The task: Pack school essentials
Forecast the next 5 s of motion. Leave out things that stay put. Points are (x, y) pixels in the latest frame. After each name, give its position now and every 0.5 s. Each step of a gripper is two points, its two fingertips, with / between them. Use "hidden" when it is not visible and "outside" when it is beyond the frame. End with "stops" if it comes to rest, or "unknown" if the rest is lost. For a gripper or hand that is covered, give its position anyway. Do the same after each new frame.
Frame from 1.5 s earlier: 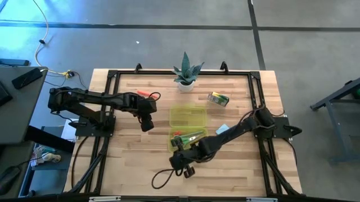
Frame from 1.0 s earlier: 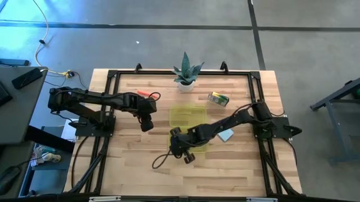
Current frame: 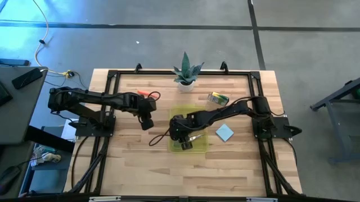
robot's left gripper: (150, 114)/(150, 116) (149, 113)/(150, 115) (149, 113)/(150, 115) (149, 113)/(150, 115) (149, 113)/(150, 116) (149, 113)/(150, 115) (144, 108)/(146, 113) (142, 97)/(144, 103) (146, 89)/(147, 94) (149, 91)/(148, 96) (149, 93)/(148, 99)
robot's right gripper: (177, 139)/(175, 134) (187, 139)/(185, 134) (189, 140)/(188, 135) (188, 137)/(188, 137) (186, 142)/(186, 141) (186, 142)/(186, 138) (189, 130)/(188, 125) (195, 120)/(195, 116) (201, 106)/(201, 101) (211, 111)/(211, 106) (213, 112)/(213, 108)

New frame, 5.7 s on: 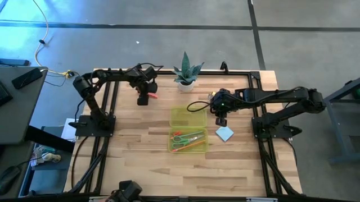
red pen: (147, 94) (148, 97) (149, 99) (161, 109) (170, 127) (177, 133) (180, 133) (181, 132) (185, 132) stops
robot's left gripper: (146, 94)/(146, 99) (147, 98)/(147, 98) (148, 99)/(148, 100) (158, 107)/(158, 107) (173, 125)/(172, 126) (180, 133)/(180, 134) (182, 134)/(182, 136) (182, 132)/(182, 133) (182, 130)/(181, 133) (182, 125)/(181, 129) (175, 114)/(175, 118)
robot's right gripper: (212, 112)/(213, 108) (211, 112)/(212, 108) (211, 112)/(212, 108) (211, 112)/(212, 108) (211, 110)/(212, 106) (211, 110)/(212, 106) (211, 110)/(212, 106) (211, 111)/(212, 107) (211, 114)/(212, 110) (215, 115)/(217, 111) (223, 123)/(225, 120)

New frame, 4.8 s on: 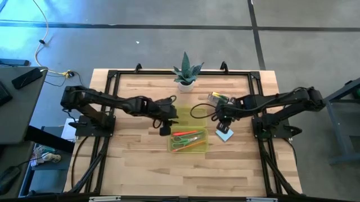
robot's left gripper: (178, 119)/(178, 123) (172, 119)/(172, 122) (165, 119)/(165, 122) (155, 119)/(154, 122) (150, 115)/(149, 119) (144, 107)/(144, 110) stops
robot's right gripper: (220, 120)/(222, 116) (223, 127)/(225, 123) (223, 126)/(225, 122) (221, 122)/(223, 119) (221, 122)/(223, 118) (221, 123)/(223, 119) (221, 124)/(224, 120) (222, 125)/(225, 122) (222, 128)/(224, 125) (220, 130)/(223, 127) (225, 128)/(231, 121)

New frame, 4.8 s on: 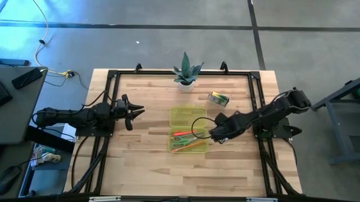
blue sticky note pad: (224, 132) hidden (224, 132) (224, 133) (223, 133) (223, 133) (223, 132) (218, 134) (201, 135) (198, 139) (198, 140)
robot's right gripper: (224, 128)/(228, 124) (225, 129)/(234, 118) (221, 134)/(231, 123) (222, 136)/(231, 127) (220, 138)/(229, 128) (221, 137)/(230, 127) (222, 136)/(230, 129) (217, 137)/(224, 129) (199, 141)/(203, 129) (198, 148)/(199, 136) (199, 145)/(200, 131)

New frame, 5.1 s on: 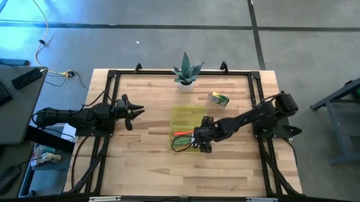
crayon box: (218, 99) (218, 99) (218, 99) (218, 99) (218, 99) (218, 99) (219, 99) (217, 105) (214, 113) (207, 122) (198, 129)
robot's right gripper: (199, 143)/(201, 128) (211, 113)/(219, 100) (218, 98)/(227, 87) (218, 99)/(225, 89) (218, 101)/(224, 93) (220, 99)/(223, 95) (221, 99)/(223, 97) (222, 101)/(224, 99) (216, 110)/(218, 108) (209, 122)/(210, 120) (198, 132)/(199, 129)

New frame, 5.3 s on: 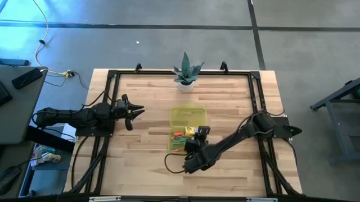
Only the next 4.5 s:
crayon box: (195, 132) (195, 133) (195, 134) (195, 135) (195, 133) hidden (195, 132) (195, 134) (195, 137) (195, 140)
robot's right gripper: (196, 135)/(196, 132) (195, 138)/(195, 135) (194, 141)/(197, 133) (194, 147)/(197, 137) (196, 135)/(198, 126) (195, 131)/(198, 120) (196, 123)/(198, 119) (198, 125)/(198, 123) (197, 130)/(198, 128) (196, 136)/(197, 134)

